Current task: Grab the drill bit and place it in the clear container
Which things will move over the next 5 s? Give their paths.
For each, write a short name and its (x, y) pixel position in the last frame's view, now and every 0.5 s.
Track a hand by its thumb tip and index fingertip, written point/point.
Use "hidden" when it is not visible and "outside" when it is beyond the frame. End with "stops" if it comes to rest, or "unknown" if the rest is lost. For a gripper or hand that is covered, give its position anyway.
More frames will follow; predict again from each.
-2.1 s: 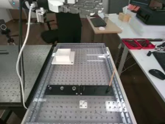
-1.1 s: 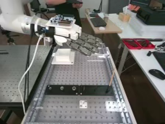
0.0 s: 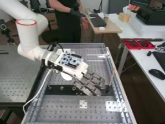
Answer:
five-fingered robot hand: (90, 76)/(104, 81) (93, 81)/(104, 84) (95, 84)/(104, 86) (96, 86)/(105, 87) (96, 86)/(106, 86) (97, 87)/(106, 86) (97, 87)/(106, 86) (96, 87)/(105, 87) (96, 88)/(105, 88) stops
human hand, in black glove on the left: (82, 14)/(86, 16) (84, 15)/(87, 17) (85, 16)/(89, 18) (86, 17)/(89, 19) stops
human hand, bare on the right: (88, 23)/(87, 29) (87, 24)/(85, 30) (87, 25)/(85, 30) stops

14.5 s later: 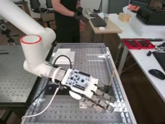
robot's hand: (95, 92) (96, 91) (96, 91) (97, 91) (97, 91) (97, 90) stops

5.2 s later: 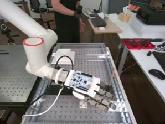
five-fingered robot hand: (95, 88)/(104, 86) (96, 73)/(109, 72) (95, 62)/(111, 62) (91, 61)/(106, 63) (86, 65)/(101, 68) (87, 72)/(101, 74) (91, 80)/(102, 82) (94, 85)/(103, 85) (95, 87)/(103, 87) stops
human hand, in black glove on the left: (85, 17)/(89, 18) (84, 9)/(87, 11) (83, 5)/(86, 7) (81, 6)/(84, 9) (80, 9)/(83, 11) (82, 13)/(85, 15) (83, 16)/(87, 18) (84, 17)/(88, 19) (85, 18)/(88, 20) stops
human hand, bare on the right: (85, 25)/(83, 31) (85, 26)/(84, 32) (85, 26)/(84, 31) (83, 23)/(82, 28) (77, 23)/(79, 26) (75, 26)/(79, 29) stops

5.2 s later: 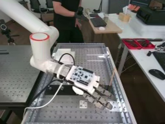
five-fingered robot hand: (95, 88)/(102, 88) (95, 87)/(103, 86) (95, 88)/(103, 86) (96, 89)/(103, 87) (96, 88)/(104, 86) (96, 87)/(103, 85) (96, 82)/(106, 80) (96, 71)/(109, 68) (95, 51)/(107, 47) (94, 35)/(107, 31) (96, 38)/(108, 35)
human hand, in black glove on the left: (85, 18)/(88, 20) (85, 18)/(88, 20) (85, 18)/(89, 20) (86, 18)/(89, 21) (86, 18)/(89, 20) (86, 17)/(90, 19) (86, 12)/(90, 14) (86, 6)/(90, 8) (86, 4)/(90, 6) (86, 4)/(89, 5) (87, 7)/(90, 9)

